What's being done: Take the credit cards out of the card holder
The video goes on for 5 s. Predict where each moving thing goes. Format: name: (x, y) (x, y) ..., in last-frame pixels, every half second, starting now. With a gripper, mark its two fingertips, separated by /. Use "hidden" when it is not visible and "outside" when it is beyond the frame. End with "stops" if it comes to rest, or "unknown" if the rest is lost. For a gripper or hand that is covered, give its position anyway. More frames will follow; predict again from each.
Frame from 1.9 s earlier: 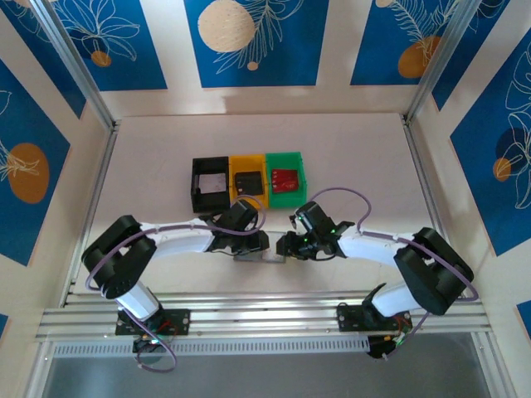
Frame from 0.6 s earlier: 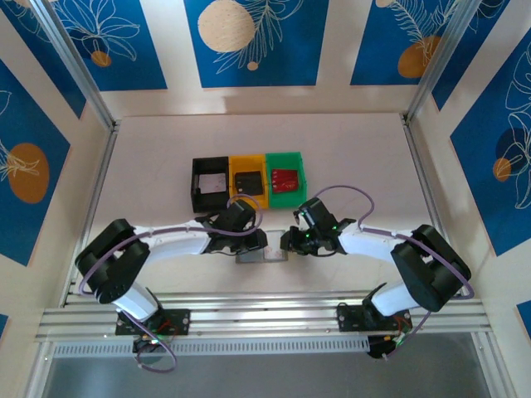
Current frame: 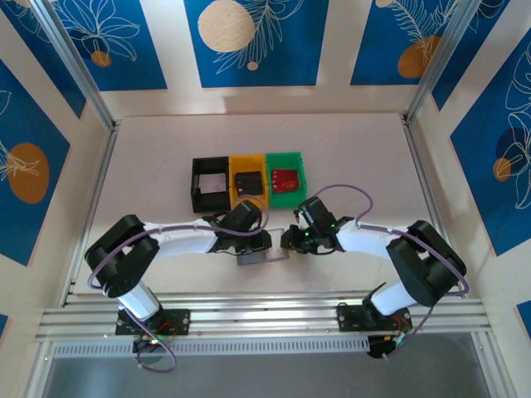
grey card holder: (261, 246) (260, 246) (259, 246) (257, 246) (254, 246) (252, 246) (251, 246) (249, 245) stops
pale pink credit card: (275, 244) (273, 243) (272, 243) (270, 243) (267, 243) (266, 243) (264, 242) stops
robot's left gripper: (263, 247)/(269, 245) (263, 248)/(270, 246) (260, 246)/(266, 245) (257, 247)/(264, 245) (255, 246)/(261, 245) (254, 246)/(259, 245) (253, 246)/(257, 245) (251, 246)/(254, 245) stops
robot's right gripper: (282, 244)/(286, 245) (279, 243)/(283, 244) (279, 243)/(282, 244) (276, 243)/(279, 244) (274, 243)/(277, 244) (272, 243)/(274, 244) (271, 244)/(272, 244) (268, 244)/(269, 244) stops

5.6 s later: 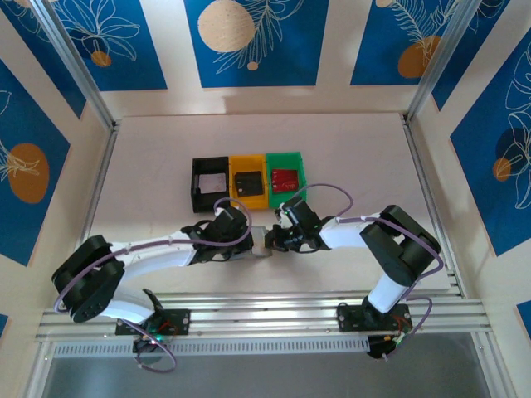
grey card holder: (246, 244) (245, 247) (248, 261) (251, 261) (251, 261) (250, 261) (250, 261) (250, 258) (251, 254) stops
pale pink credit card: (260, 241) (257, 243) (261, 256) stops
robot's left gripper: (251, 241)/(251, 241) (252, 239)/(252, 239) (251, 243)/(252, 242) (253, 248)/(257, 247) (251, 255)/(256, 254) (249, 258)/(254, 256) (249, 258)/(254, 256) (251, 256)/(255, 255) (256, 249)/(260, 248) stops
robot's right gripper: (265, 245)/(265, 245) (265, 246)/(266, 246) (272, 256)/(273, 256) (273, 256)/(276, 256) (274, 256)/(277, 257) (272, 256)/(275, 256) stops

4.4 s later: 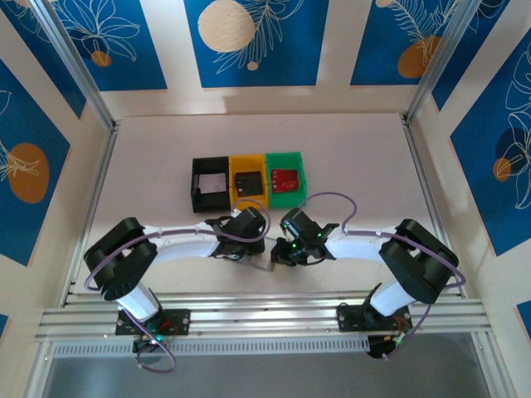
robot's left gripper: (256, 247)/(261, 247) (253, 247)/(260, 247) (253, 251)/(260, 250) (251, 250)/(258, 250) (248, 253)/(255, 253) stops

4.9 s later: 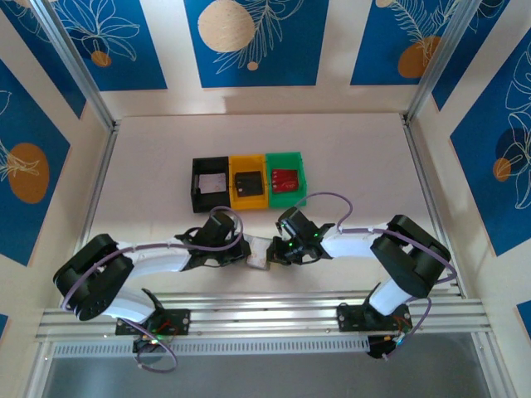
robot's left gripper: (251, 252)/(251, 252) (252, 250)/(252, 250) (254, 245)/(254, 245) (250, 245)/(250, 245) (246, 245)/(246, 245) (245, 247)/(245, 247) (240, 252)/(244, 251) stops

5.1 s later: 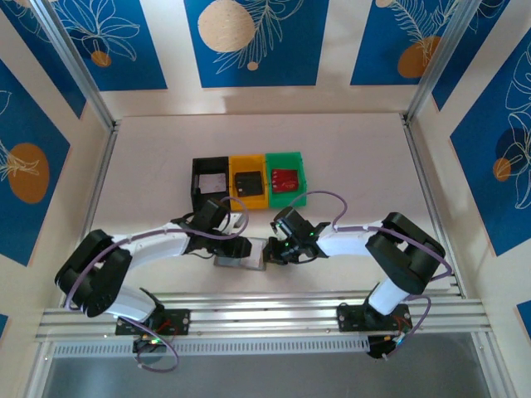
pale pink credit card: (251, 253) (251, 254) (251, 254) (251, 253) (252, 251) (252, 249) (250, 248) (249, 246) (251, 243) (256, 239) (262, 239)
robot's left gripper: (240, 251)/(250, 252) (241, 252)/(250, 253) (243, 253)/(247, 253) (244, 252)/(245, 252) (248, 249)/(248, 249) (244, 245)/(244, 245) (241, 240)/(241, 240) (241, 239)/(241, 239) (240, 234)/(240, 234) (245, 232)/(245, 232) (255, 234)/(255, 234)
robot's right gripper: (264, 260)/(265, 260) (262, 260)/(263, 260) (262, 260)/(263, 260) (262, 260)/(263, 260) (262, 260)/(263, 260) (263, 260)/(264, 260) (263, 259)/(264, 260) (265, 259)/(266, 259) (271, 249)/(280, 250) (272, 249)/(281, 250) (268, 242)/(274, 241)

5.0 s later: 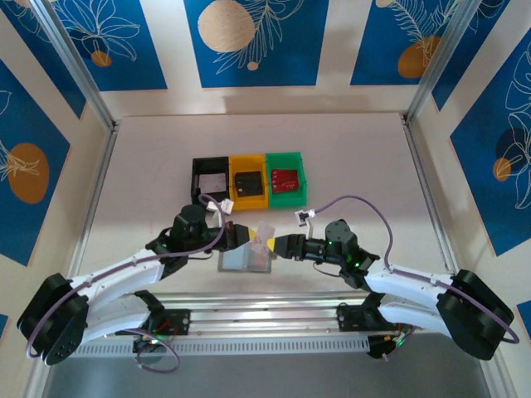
pale pink credit card: (262, 239) (264, 235) (268, 238) (269, 239) (271, 239) (272, 248) (268, 262) (265, 269) (264, 270) (263, 256) (269, 243)
robot's left gripper: (255, 234)/(255, 234) (256, 232)/(256, 232) (259, 236)/(259, 236) (260, 237)/(260, 237) (258, 239)/(258, 239) (245, 228)/(257, 231) (249, 242)/(260, 248) (256, 254)/(260, 258) (259, 262)/(260, 263) (255, 251)/(255, 251) (259, 237)/(259, 237)
robot's right gripper: (268, 242)/(274, 241) (269, 243)/(276, 242) (266, 246)/(271, 245) (269, 243)/(271, 242) (271, 245)/(271, 245) (276, 250)/(276, 250) (271, 271)/(271, 271) (268, 275)/(268, 275) (265, 274)/(265, 274) (277, 255)/(280, 248) (278, 260)/(282, 252)

